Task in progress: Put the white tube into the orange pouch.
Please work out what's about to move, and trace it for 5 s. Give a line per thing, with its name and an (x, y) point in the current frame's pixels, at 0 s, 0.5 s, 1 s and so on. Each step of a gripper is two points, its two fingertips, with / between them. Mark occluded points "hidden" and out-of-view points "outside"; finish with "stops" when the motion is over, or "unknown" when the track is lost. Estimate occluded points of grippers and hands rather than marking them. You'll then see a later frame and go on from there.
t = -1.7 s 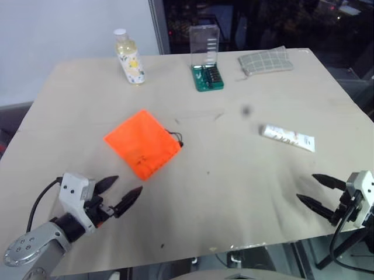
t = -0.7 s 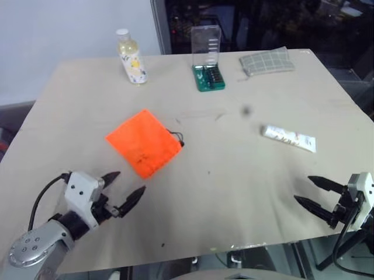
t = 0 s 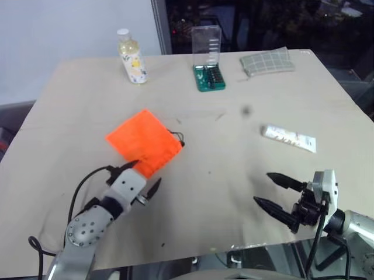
orange drawstring pouch: (144, 143) (144, 141) (144, 139) (145, 138) (149, 140) (153, 144) (155, 145) stops
white tube: (289, 138) (289, 138) (289, 138) (289, 138) (289, 138) (289, 138) (289, 138) (289, 138) (288, 137) (285, 134) (238, 148)
left gripper: (139, 160)/(161, 178) (140, 158)/(156, 172) (141, 156)/(152, 165) (147, 151)/(154, 157) (155, 145)/(159, 148) (152, 148)/(153, 150) (164, 149)/(166, 151) (165, 145)/(166, 147) (163, 146)/(165, 148) (163, 148)/(165, 150) (167, 146)/(168, 148)
right gripper: (266, 173)/(253, 197) (262, 177)/(249, 203) (258, 180)/(246, 209) (255, 177)/(242, 205) (254, 166)/(239, 191) (257, 152)/(238, 173) (274, 134)/(254, 154) (295, 131)/(276, 152) (308, 129)/(293, 146) (299, 134)/(293, 141) (254, 145)/(251, 149)

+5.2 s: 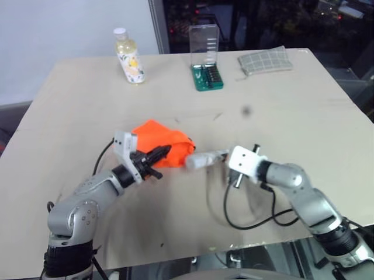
orange drawstring pouch: (158, 145) (155, 144) (152, 144) (150, 144) (149, 143) (148, 143) (148, 144) (147, 149) (148, 153) (151, 156) (150, 158)
white tube: (208, 159) (196, 143) (192, 144) (190, 144) (188, 143) (182, 142) (176, 141) (171, 139) hidden hidden (160, 150)
left gripper: (171, 145)/(172, 147) (172, 145)/(173, 146) (174, 144)/(175, 146) (175, 145)/(177, 147) (174, 147)/(176, 149) (173, 147)/(174, 149) (175, 151)/(177, 152) (178, 153)/(179, 155) (179, 154)/(181, 156) (182, 158)/(184, 159) (175, 167)/(176, 169)
right gripper: (224, 153)/(223, 157) (207, 142)/(205, 146) (216, 149)/(212, 157) (212, 150)/(209, 157) (203, 141)/(202, 143) (201, 139)/(200, 141) (197, 142)/(196, 144) (188, 143)/(188, 145) (178, 149)/(177, 151) (182, 146)/(182, 148) (198, 149)/(197, 151)

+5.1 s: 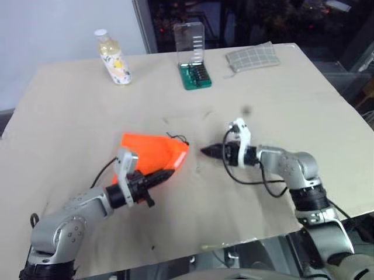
orange drawstring pouch: (150, 158) (152, 162) (151, 162) (153, 160) (157, 154) (162, 139) (187, 121) (192, 114) (201, 107) stops
white tube: (160, 150) hidden hidden (159, 160) (160, 146) hidden hidden hidden hidden hidden hidden
left gripper: (174, 169)/(175, 171) (171, 186)/(172, 188) (168, 189)/(169, 191) (171, 183)/(172, 185) (178, 154)/(180, 156) (172, 134)/(178, 140) (185, 74)/(192, 79) (198, 39)/(207, 44) (198, 12)/(206, 18) (202, 22)/(213, 34) (200, 20)/(210, 30)
right gripper: (201, 149)/(200, 151) (181, 140)/(176, 145) (177, 145)/(175, 148) (196, 134)/(194, 137) (200, 92)/(199, 95) (207, 41)/(206, 44) (207, 4)/(205, 6) (210, 0)/(208, 0) (211, 0)/(209, 0) (205, 0)/(203, 0) (204, 0)/(202, 0)

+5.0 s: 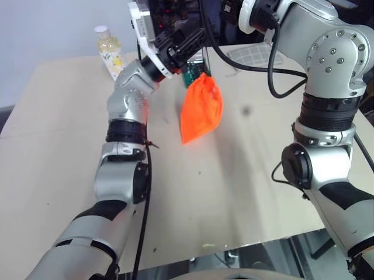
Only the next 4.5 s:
orange drawstring pouch: (202, 109) (202, 110) (202, 110) (200, 111) (195, 112) (204, 121) stops
left gripper: (200, 20)/(210, 30) (203, 25)/(210, 32) (205, 29)/(210, 35) (206, 46)/(210, 49) (206, 79)/(209, 82) (207, 86)/(210, 90) (199, 86)/(207, 95) (203, 100)/(209, 112) (156, 153)/(165, 161) (134, 186)/(146, 194)
right gripper: (204, 0)/(202, 0) (204, 0)/(203, 0) (205, 0)/(203, 0) (205, 0)/(203, 0) outside outside outside outside (277, 124)/(276, 127) (309, 177)/(308, 180)

